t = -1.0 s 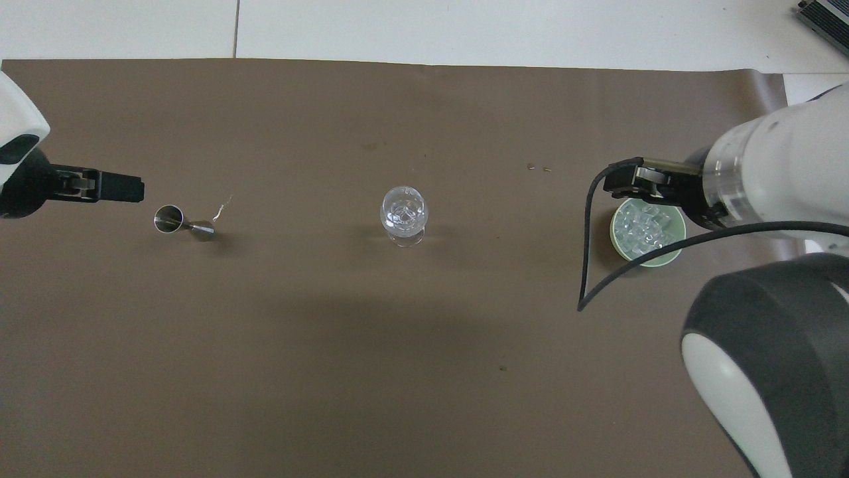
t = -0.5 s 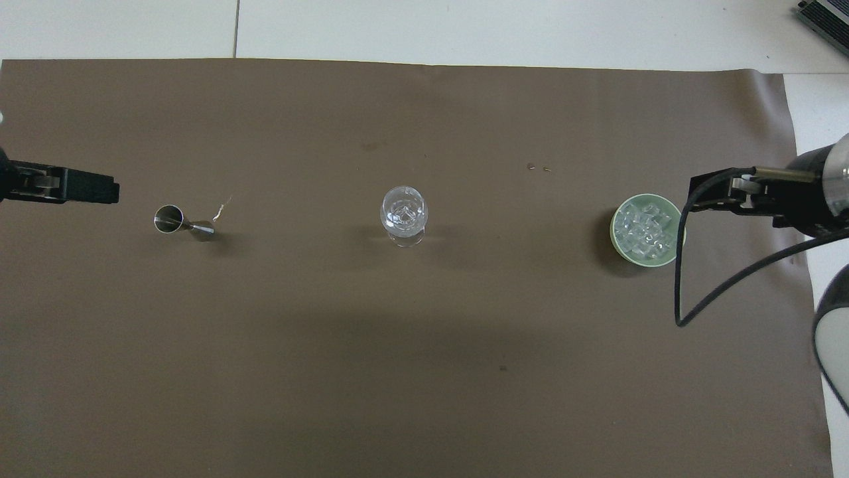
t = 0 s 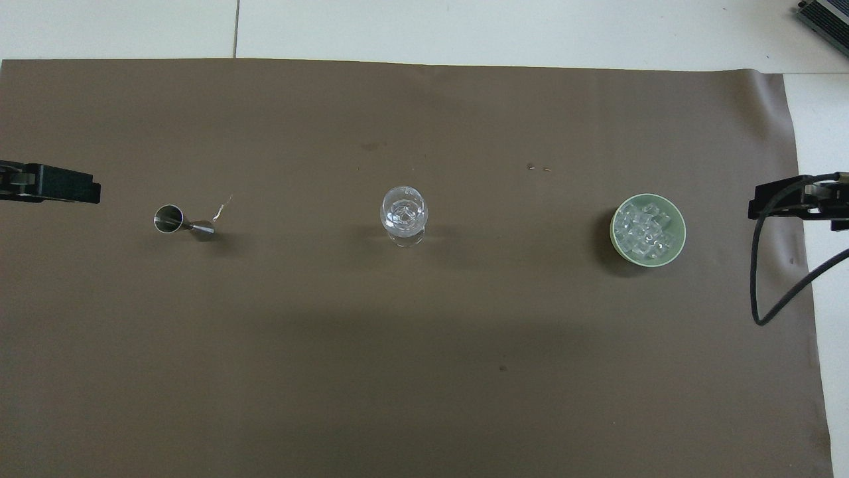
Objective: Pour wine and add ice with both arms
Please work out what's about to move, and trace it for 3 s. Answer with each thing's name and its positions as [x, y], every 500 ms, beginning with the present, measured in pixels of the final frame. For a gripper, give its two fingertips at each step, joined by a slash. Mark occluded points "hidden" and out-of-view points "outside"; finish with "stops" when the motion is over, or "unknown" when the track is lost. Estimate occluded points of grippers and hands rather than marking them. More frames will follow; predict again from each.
robot's left gripper: [89, 192]/[9, 189] [75, 203]/outside [88, 219]/[11, 218] stops
robot's right gripper: [833, 221]/[755, 210] [816, 240]/[741, 229] [808, 244]/[733, 232] stops

